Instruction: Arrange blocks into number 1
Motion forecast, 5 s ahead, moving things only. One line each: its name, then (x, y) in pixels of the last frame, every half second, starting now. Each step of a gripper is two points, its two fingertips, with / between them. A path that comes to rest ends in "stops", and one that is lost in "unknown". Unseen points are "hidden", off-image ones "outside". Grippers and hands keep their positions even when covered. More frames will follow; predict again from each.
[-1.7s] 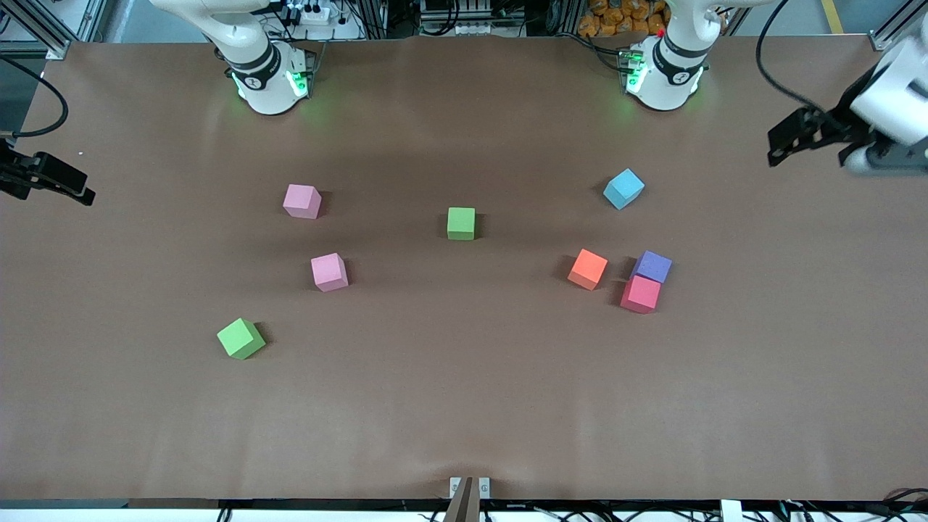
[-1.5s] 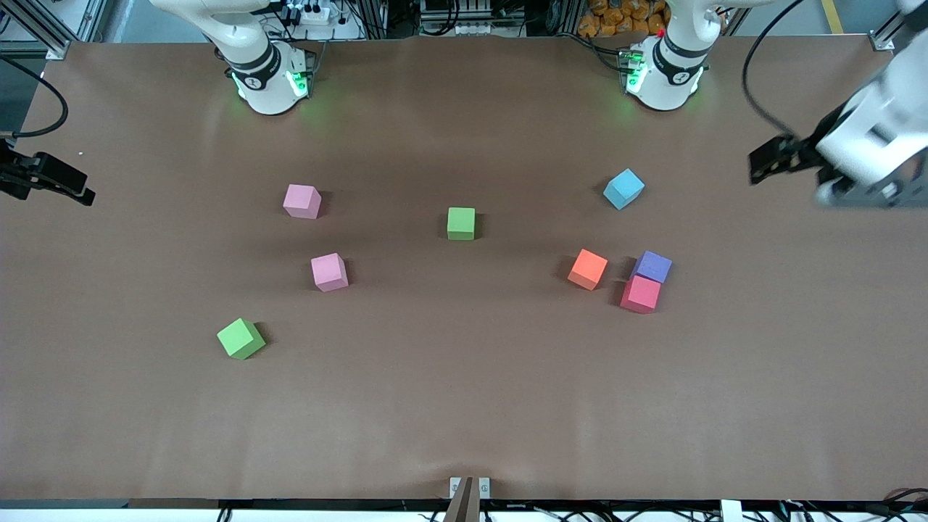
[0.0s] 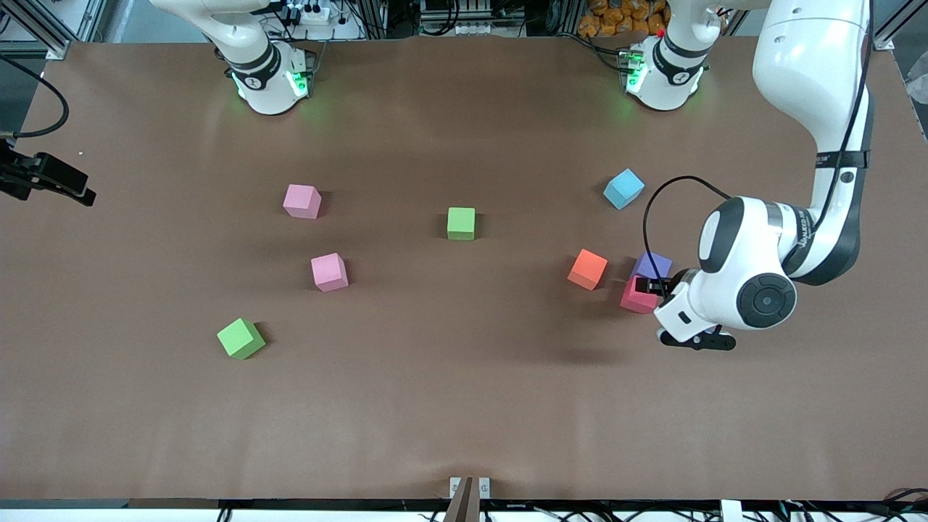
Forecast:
robot's left gripper: (645, 286)/(688, 289) (635, 293)/(678, 295) (644, 299)/(688, 300) (668, 302)/(712, 301) (654, 297)/(698, 297) (639, 294)/(682, 295) (635, 293)/(679, 295) (633, 293)/(677, 295) (632, 293)/(675, 295) (616, 293)/(659, 296) (606, 289)/(647, 295)
robot's right gripper: (33, 196)/(92, 201) (39, 200)/(97, 205) (44, 210)/(102, 215) (52, 229)/(108, 234) (64, 250)/(119, 256) (79, 264)/(125, 271) (87, 284)/(131, 294) (101, 300)/(143, 313) (116, 312)/(154, 328) (128, 317)/(164, 334) (175, 325)/(205, 350)

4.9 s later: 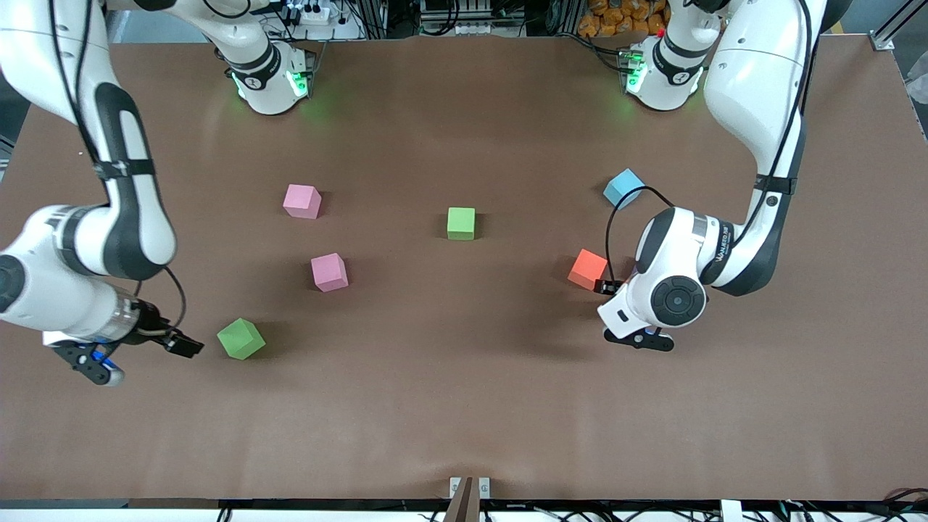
orange cube: (587, 270) (587, 270) hidden hidden hidden hidden hidden hidden (500, 193) (470, 173) (465, 179)
robot's left gripper: (606, 289)/(648, 295) (579, 286)/(620, 293) (552, 271)/(590, 284) (559, 270)/(596, 285) (563, 268)/(599, 282) (568, 267)/(604, 281) (580, 273)/(604, 281) (557, 256)/(583, 261) (490, 191)/(516, 190) (451, 159)/(476, 160) (447, 173)/(472, 172)
robot's right gripper: (166, 325)/(198, 348) (185, 326)/(206, 357) (205, 332)/(226, 362) (216, 331)/(237, 361) (227, 324)/(249, 352) (225, 322)/(248, 349) (222, 321)/(245, 348) (220, 324)/(242, 352) (226, 329)/(242, 350) (226, 332)/(240, 350) (211, 342)/(228, 357)

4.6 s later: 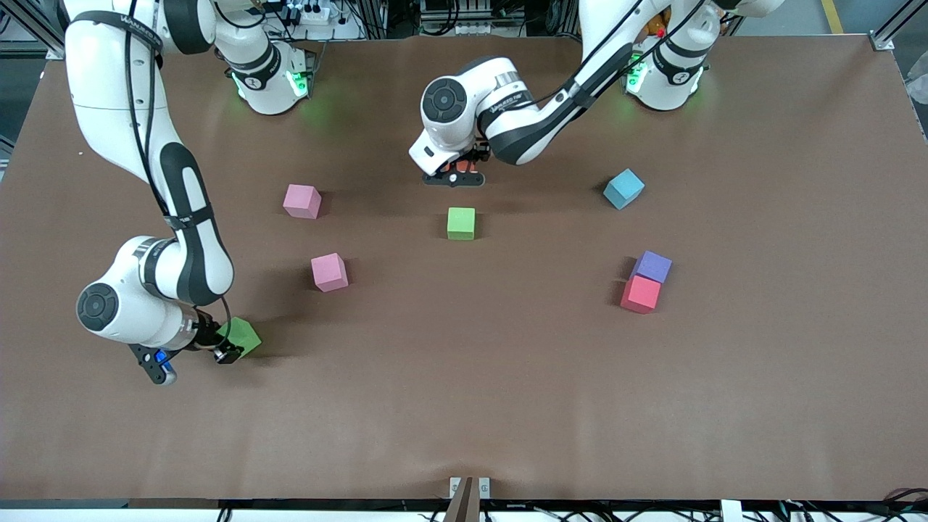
orange cube: (464, 168) (465, 182) (465, 196) (465, 202) hidden hidden hidden (463, 202) stops
green cube: (238, 338) (239, 335) (240, 333) (249, 322) (265, 310) (280, 301) (291, 297) (309, 294) (344, 290) (389, 281) (431, 269)
robot's left gripper: (445, 160)/(470, 161) (449, 176)/(473, 176) (450, 193)/(474, 193) (450, 196)/(474, 197) (449, 202)/(473, 202) (449, 204)/(473, 205) (449, 206)/(473, 206) (442, 207)/(479, 208) (456, 214)/(496, 211) (521, 251)/(562, 249) (578, 271)/(619, 277)
robot's right gripper: (225, 333)/(239, 351) (208, 341)/(226, 356) (219, 334)/(241, 343) (227, 325)/(251, 331) (245, 317)/(270, 319) (266, 307)/(292, 308) (271, 306)/(297, 306) (291, 301)/(317, 300) (333, 295)/(359, 293) (373, 285)/(398, 286) (422, 268)/(447, 270)

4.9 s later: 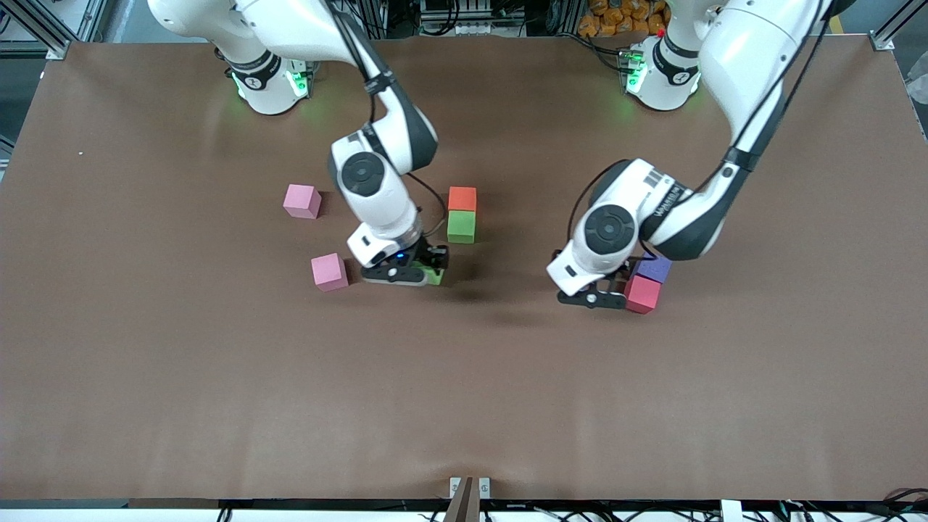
green cube: (426, 270) (447, 268) (457, 264) (459, 261) (461, 257) stops
red cube: (639, 294) (639, 294) hidden hidden hidden hidden hidden hidden hidden (467, 155) (464, 169)
robot's left gripper: (567, 268)/(609, 272) (613, 280)/(653, 290) (623, 283)/(663, 295) (622, 286)/(660, 297) (623, 288)/(657, 301) (632, 294)/(656, 304) (619, 294)/(644, 302) (565, 254)/(590, 257) (486, 181)/(512, 181) (454, 146)/(478, 144) (450, 159)/(473, 157)
robot's right gripper: (414, 269)/(439, 271) (433, 271)/(457, 272) (444, 266)/(468, 266) (447, 263)/(471, 262) (448, 260)/(472, 260) (448, 257)/(474, 257) (439, 259)/(477, 259) (359, 280)/(397, 290) (241, 290)/(279, 306) (180, 295)/(216, 312) (164, 294)/(205, 307)

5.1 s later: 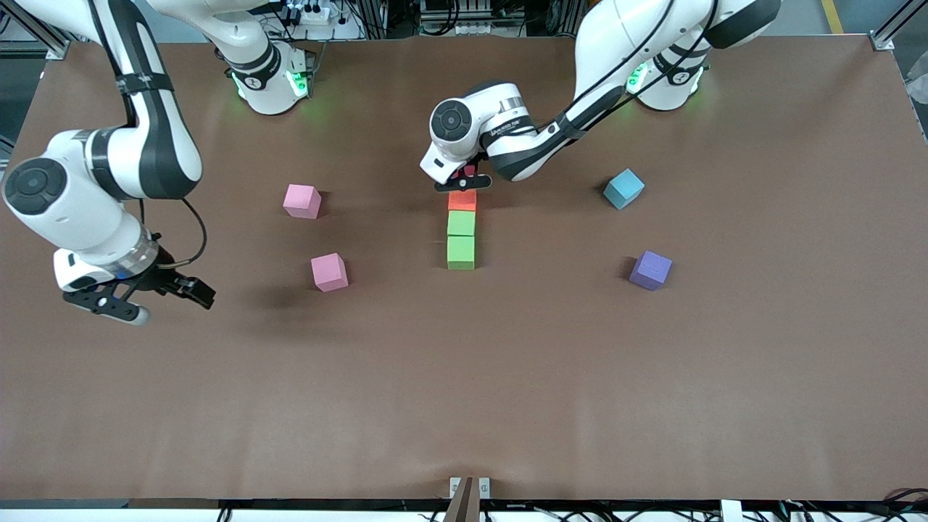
robot's left gripper: (450, 162)/(473, 160) (451, 172)/(473, 169) (452, 179)/(475, 177) (451, 184)/(473, 182) (446, 184)/(474, 182) (443, 182)/(479, 180) (463, 196)/(502, 193) (521, 227)/(562, 227) (560, 248)/(601, 249) (577, 260)/(619, 259) (593, 268)/(635, 266)
robot's right gripper: (168, 292)/(209, 304) (192, 286)/(233, 296) (220, 280)/(259, 289) (248, 275)/(287, 281) (268, 270)/(308, 274) (290, 256)/(329, 257) (300, 251)/(339, 252) (304, 263)/(342, 262) (304, 265)/(342, 262) (308, 271)/(345, 268) (315, 274)/(338, 272)

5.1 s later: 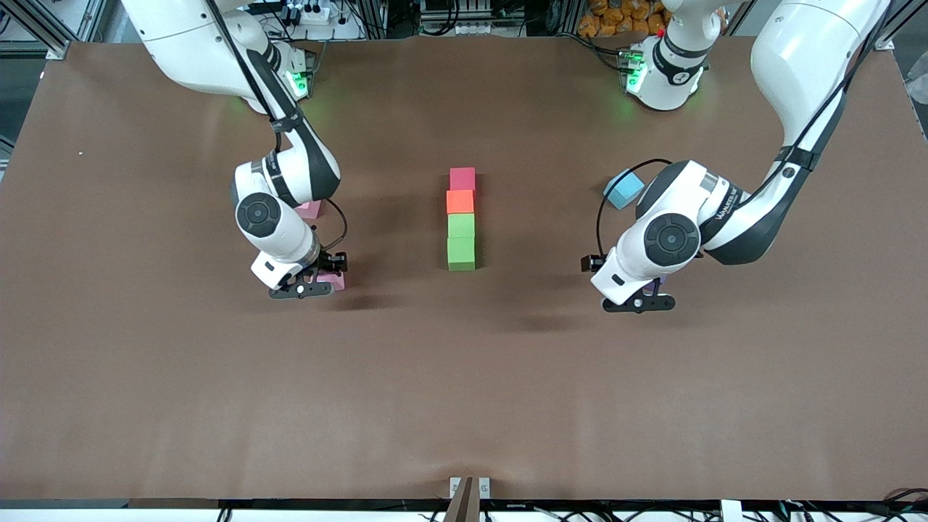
pink cube: (328, 274) (329, 299) (354, 330) (390, 332) (419, 316) (448, 299) (459, 291) (461, 287) stops
robot's left gripper: (594, 269)/(636, 266) (595, 274)/(638, 272) (591, 272)/(634, 271) (591, 275)/(635, 273) (604, 282)/(650, 279) (635, 286)/(685, 278) (657, 286)/(707, 275) (664, 261)/(716, 254) (699, 224)/(755, 217) (739, 193)/(798, 186) (778, 163)/(843, 162)
robot's right gripper: (315, 275)/(337, 273) (306, 294)/(331, 293) (337, 329)/(364, 330) (394, 321)/(419, 325) (433, 298)/(457, 302) (444, 288)/(468, 290) (445, 286)/(469, 287) (449, 282)/(473, 283) (448, 280)/(472, 281) (446, 278)/(477, 279) (426, 278)/(465, 284)

